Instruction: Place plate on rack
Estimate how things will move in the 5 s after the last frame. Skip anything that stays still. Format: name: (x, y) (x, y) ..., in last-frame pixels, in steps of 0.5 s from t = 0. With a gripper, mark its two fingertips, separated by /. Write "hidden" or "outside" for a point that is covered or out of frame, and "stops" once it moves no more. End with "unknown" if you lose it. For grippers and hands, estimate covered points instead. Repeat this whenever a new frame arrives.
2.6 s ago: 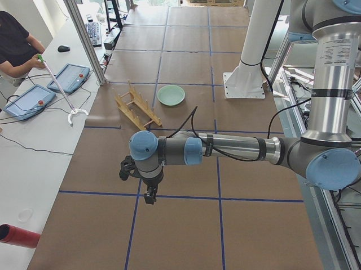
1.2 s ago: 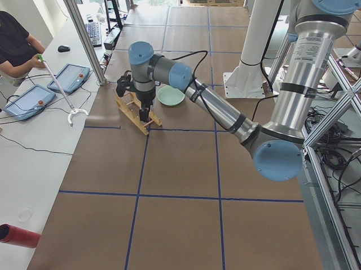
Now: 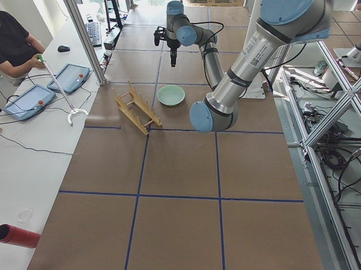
light green plate: (171, 95) (171, 95) (171, 95) (171, 95) (171, 95) (171, 95) (171, 95) (171, 95) (171, 95) (172, 95) (171, 86)
robot's left gripper: (173, 68)/(174, 56) (175, 72)/(176, 63) (179, 83)/(179, 75) (178, 88)/(179, 79) (173, 89)/(175, 81) (172, 91)/(174, 83) (172, 90)/(173, 85) (173, 90)/(173, 86) (173, 90)/(173, 86) (173, 88)/(173, 87) (174, 79)/(174, 78)

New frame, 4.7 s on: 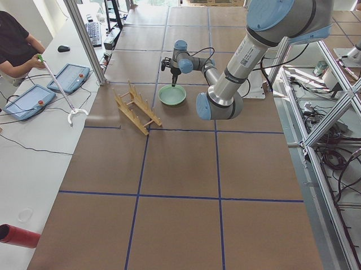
light green plate: (172, 94) (170, 81) (167, 68) (159, 63) (151, 59) (142, 54) (134, 60) (126, 65) (120, 70) (120, 75) (119, 79)
robot's left gripper: (173, 87)/(173, 86) (173, 72)/(173, 72) (168, 56)/(168, 56) (160, 45)/(160, 44) (148, 39)/(148, 38) (141, 36)/(141, 36) (128, 38)/(128, 37) (122, 48)/(122, 47) (119, 55)/(119, 55) (117, 61)/(117, 61) (118, 65)/(118, 65)

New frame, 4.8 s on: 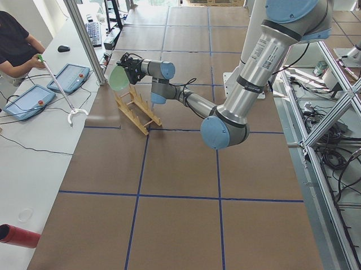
light green plate: (119, 78) (120, 81) (121, 84) (122, 87) stops
robot's left gripper: (118, 64)/(117, 63) (119, 67)/(119, 67) (120, 72)/(120, 72) (121, 75)/(121, 75) (122, 77)/(121, 75) (125, 81)/(120, 70) (126, 81)/(121, 66) (129, 89)/(131, 73) (130, 101)/(136, 88) (120, 115)/(130, 104) (114, 125)/(126, 115)

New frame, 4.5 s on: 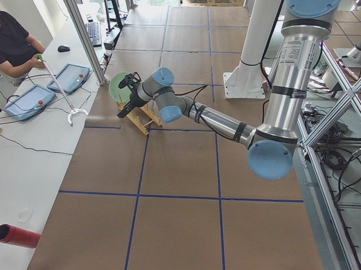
robot's left gripper: (120, 116)/(129, 105) (113, 126)/(125, 116) (117, 155)/(128, 140) (146, 198)/(152, 178) (158, 204)/(162, 183) (158, 200)/(163, 179) (155, 206)/(160, 185) stops

